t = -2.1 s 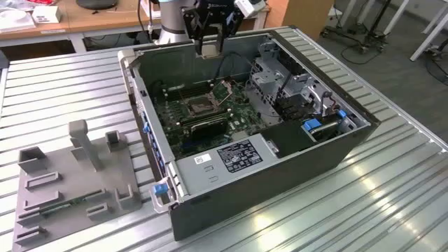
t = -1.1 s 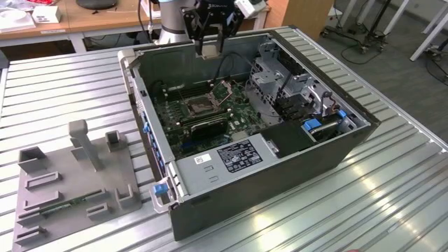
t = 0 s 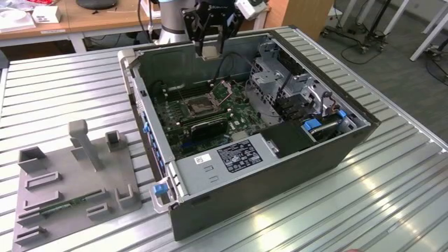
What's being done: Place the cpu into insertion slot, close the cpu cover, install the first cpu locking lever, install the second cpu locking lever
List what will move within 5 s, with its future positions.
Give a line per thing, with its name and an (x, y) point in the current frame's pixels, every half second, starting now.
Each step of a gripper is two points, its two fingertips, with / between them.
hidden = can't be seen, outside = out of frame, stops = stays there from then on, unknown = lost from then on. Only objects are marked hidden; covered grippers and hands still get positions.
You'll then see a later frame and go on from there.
square silver CPU: (209, 53) (209, 56) (209, 59) (209, 61) (209, 61) (209, 61) (209, 61) (208, 63) stops
gripper: (218, 54)/(201, 57) (218, 57)/(200, 60) (217, 59)/(200, 62) (216, 61)/(200, 64) (216, 61)/(199, 64) (216, 61)/(199, 64) (216, 62)/(199, 65) (216, 64)/(199, 67) stops

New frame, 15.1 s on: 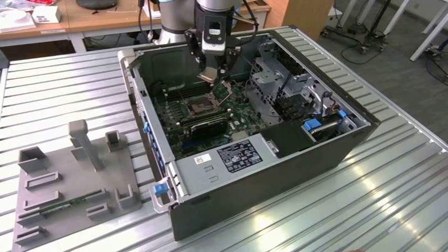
gripper: (220, 80)/(205, 73) (220, 81)/(206, 74) (220, 82)/(207, 74) (220, 83)/(208, 74) (220, 84)/(209, 75) (219, 85)/(210, 75) (219, 86)/(211, 76) (219, 87)/(211, 76) (219, 87)/(212, 77) (218, 88)/(211, 77) (215, 88)/(208, 78)

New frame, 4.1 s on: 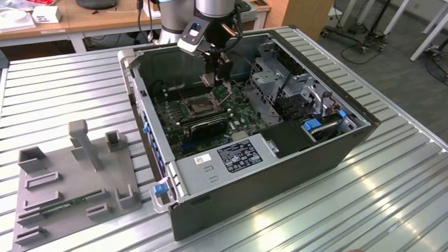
square silver CPU: (209, 80) (208, 80) (207, 81) (206, 81) (206, 83) (205, 85) (205, 88) (205, 89) (205, 90) stops
gripper: (219, 87)/(212, 77) (217, 88)/(210, 77) (215, 88)/(208, 78) (215, 89)/(208, 78) (215, 91)/(208, 81) (214, 93)/(208, 83) (214, 96)/(207, 85) (214, 97)/(207, 86) (214, 98)/(207, 87) stops

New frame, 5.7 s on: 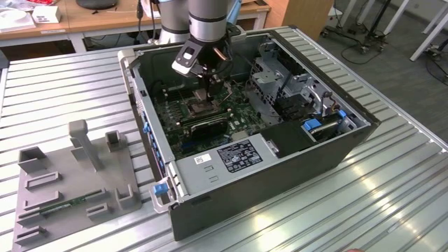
square silver CPU: (202, 94) (201, 96) (200, 97) (200, 98) (200, 98) (199, 99) (199, 101) stops

